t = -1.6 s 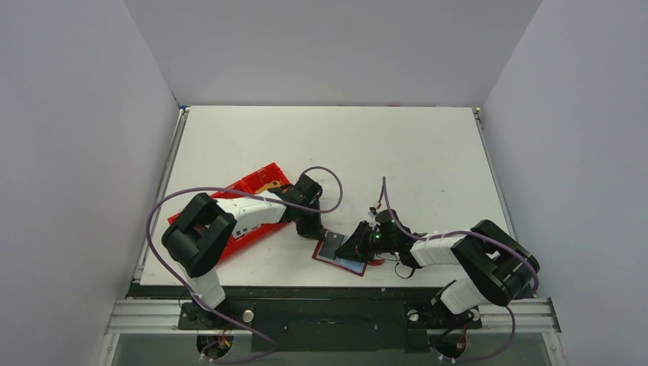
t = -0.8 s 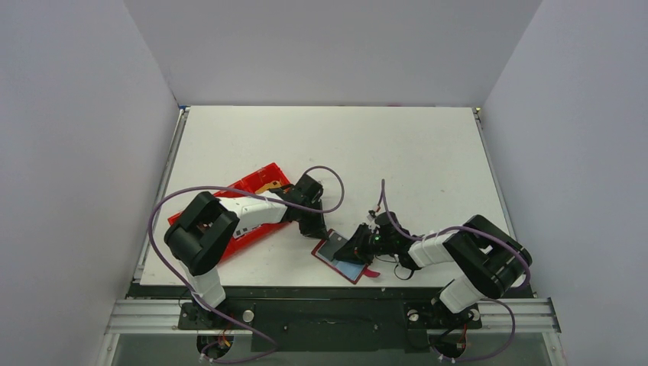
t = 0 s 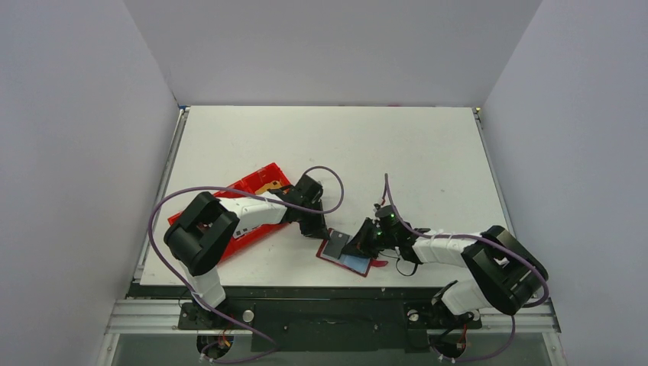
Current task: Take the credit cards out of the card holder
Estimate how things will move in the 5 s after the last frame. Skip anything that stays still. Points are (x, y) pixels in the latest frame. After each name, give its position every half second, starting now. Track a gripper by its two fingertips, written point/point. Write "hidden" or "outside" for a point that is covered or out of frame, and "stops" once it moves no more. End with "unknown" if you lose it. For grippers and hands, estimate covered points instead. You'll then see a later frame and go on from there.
robot's right gripper: (343, 250)/(343, 250) (353, 241)/(353, 241) (345, 243)/(347, 244) (346, 247)/(347, 248) (344, 250)/(345, 251) (346, 251)/(346, 251) (353, 250)/(353, 250) (361, 249)/(361, 249) (350, 246)/(351, 247) stops

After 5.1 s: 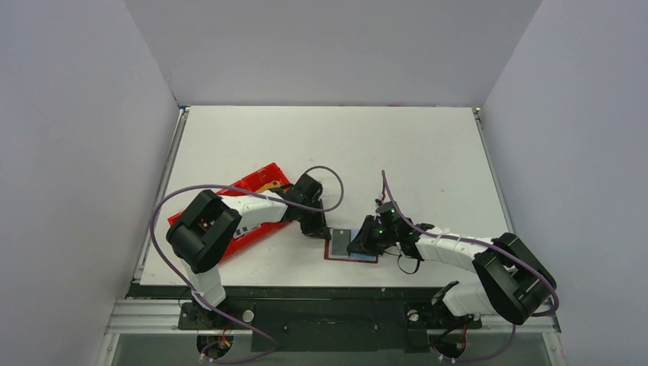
robot's left gripper: (330, 238)/(330, 238) (330, 238)/(330, 238) (330, 238)/(330, 238) (330, 237)/(330, 237) (328, 240)/(330, 240) (337, 233)/(338, 233) (345, 239)/(345, 239) stops
robot's right gripper: (348, 249)/(349, 250) (347, 251)/(347, 251) (355, 248)/(355, 248) (358, 248)/(358, 248) (358, 248)/(358, 248) (358, 249)/(358, 249) (358, 249)/(358, 249) (356, 247)/(358, 248) (359, 248)/(359, 248) stops

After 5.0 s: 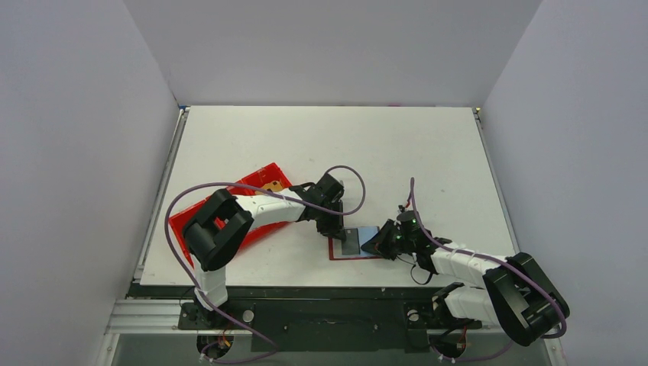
black credit card: (349, 241) (348, 241) (347, 241) (347, 241) (347, 241) (347, 241) (350, 240) (357, 238) (364, 235) (363, 224) (347, 203)
robot's left gripper: (343, 238)/(344, 237) (339, 238)/(341, 237) (339, 238)/(339, 238) (338, 238)/(338, 238) (338, 238)/(338, 238) (338, 238)/(338, 238) (338, 238)/(338, 238) (338, 238)/(338, 238) (336, 235)/(336, 235) (332, 210)/(338, 208) (328, 203)/(335, 198)
robot's right gripper: (362, 247)/(362, 247) (363, 247)/(363, 247) (362, 247)/(362, 247) (357, 246)/(359, 248) (355, 248)/(355, 249) (356, 245)/(356, 246) (357, 245)/(357, 245) (365, 245)/(365, 245) (372, 240)/(372, 240) (370, 226)/(370, 226) (356, 205)/(356, 205)

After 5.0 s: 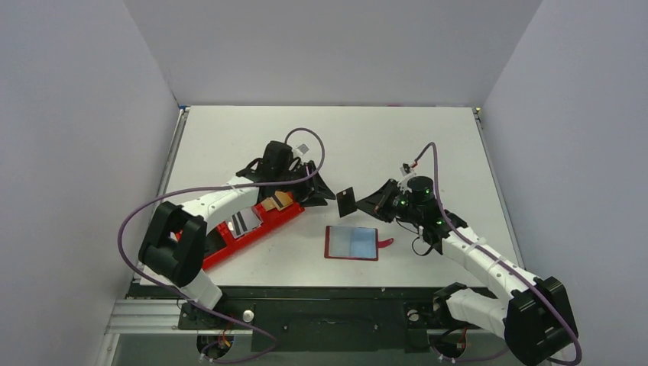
black credit card: (346, 201) (339, 192) (334, 191) (289, 199) (225, 209) (198, 230) (203, 237) stops
robot's left gripper: (328, 202)/(335, 197) (333, 195)/(338, 189) (337, 191)/(337, 191) (307, 196)/(307, 196) (239, 210)/(239, 210) (197, 232)/(197, 232) (207, 232)/(207, 232) (205, 234)/(212, 228) (196, 226)/(206, 219) (207, 205)/(219, 198) (242, 195)/(255, 191)
robot's right gripper: (355, 204)/(355, 204) (348, 196)/(348, 196) (343, 200)/(343, 201) (343, 201)/(354, 208) (355, 201)/(372, 208) (359, 198)/(377, 204) (361, 197)/(379, 203) (362, 199)/(379, 205) (362, 199)/(379, 205) (360, 206)/(378, 212) (348, 222)/(366, 226)

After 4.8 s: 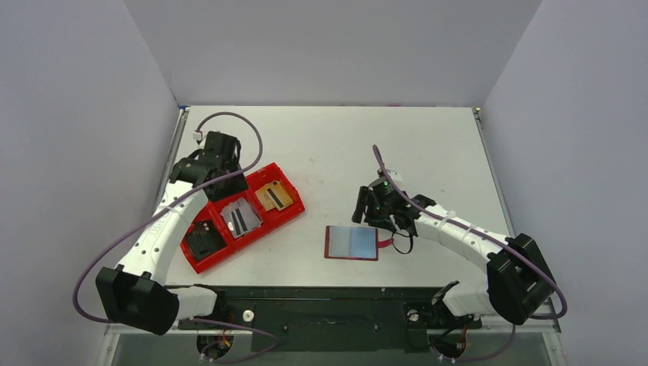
robot's left gripper: (228, 194)/(241, 189) (278, 208)/(291, 206) (297, 223)/(309, 221) (299, 229)/(311, 226) (305, 234)/(315, 231) (320, 241)/(322, 240) (327, 242)/(328, 241) (338, 238)/(339, 238) (351, 240)/(353, 240) (308, 203)/(312, 201) (295, 214)/(299, 212)
robot's right gripper: (353, 218)/(371, 223) (344, 229)/(362, 232) (339, 235)/(354, 237) (335, 240)/(346, 240) (345, 240)/(345, 240) (340, 239)/(340, 239) (336, 237)/(337, 237) (350, 222)/(358, 225) (366, 221)/(375, 225) (336, 228)/(347, 229) (328, 237)/(340, 237)

